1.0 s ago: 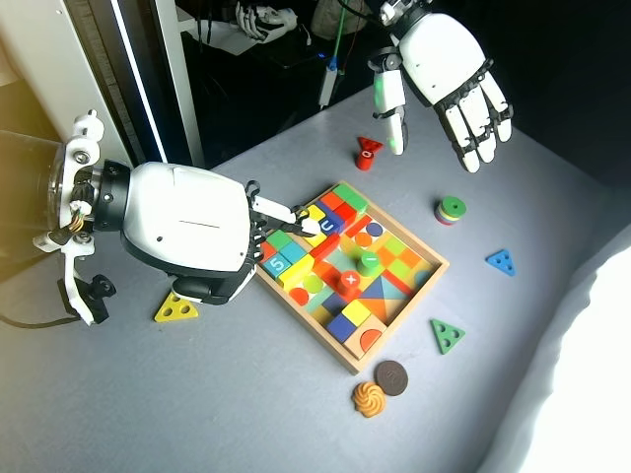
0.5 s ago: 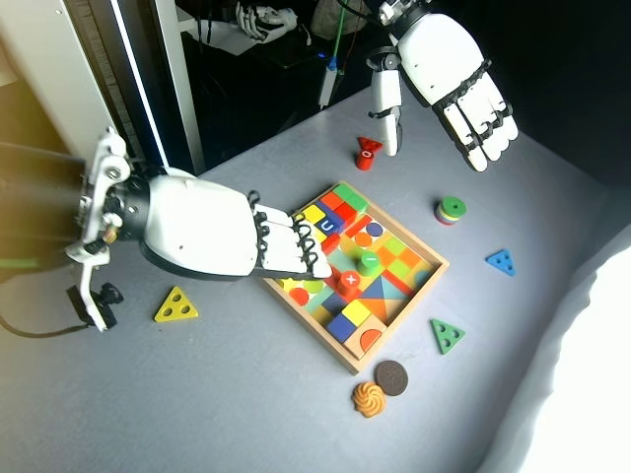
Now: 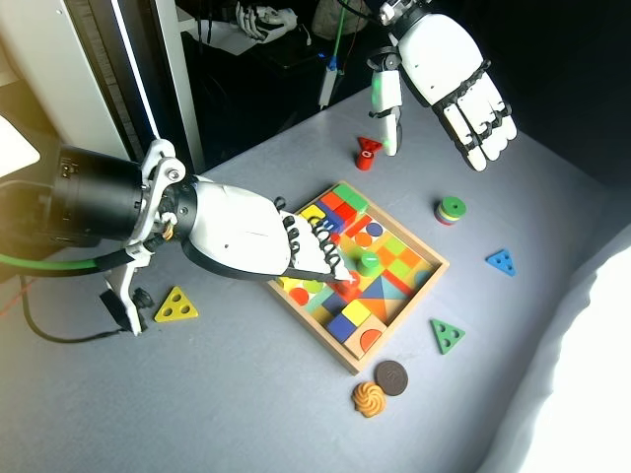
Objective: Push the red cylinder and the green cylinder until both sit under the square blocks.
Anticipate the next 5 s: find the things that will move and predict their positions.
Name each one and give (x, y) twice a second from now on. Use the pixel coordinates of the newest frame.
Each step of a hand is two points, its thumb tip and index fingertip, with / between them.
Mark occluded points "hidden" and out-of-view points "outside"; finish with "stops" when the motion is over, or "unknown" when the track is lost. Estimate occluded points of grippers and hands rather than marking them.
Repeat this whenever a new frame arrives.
red cylinder with plus sign: (348, 283) (348, 283) (348, 283) hidden hidden hidden hidden (317, 291) (303, 291) (298, 291) (298, 291)
left robot hand: (285, 233)/(334, 249) (285, 259)/(323, 276) (302, 266)/(336, 276) (322, 267)/(359, 271) (319, 271)/(351, 276) (316, 271)/(349, 276) (298, 274)/(339, 279) (273, 275)/(318, 284) (258, 272)/(301, 282) (277, 268)/(316, 276) (317, 264)/(353, 267)

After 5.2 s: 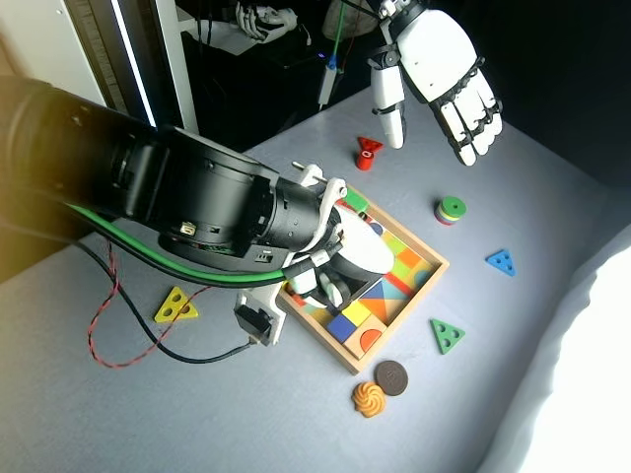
left robot hand: (337, 262)/(372, 263) (342, 265)/(374, 265) (349, 262)/(380, 262) (344, 263)/(376, 262) (329, 265)/(362, 264) (296, 270)/(331, 270) (283, 272)/(318, 273) (275, 273)/(310, 274) (284, 261)/(320, 268) (266, 262)/(322, 280) (230, 265)/(290, 287)

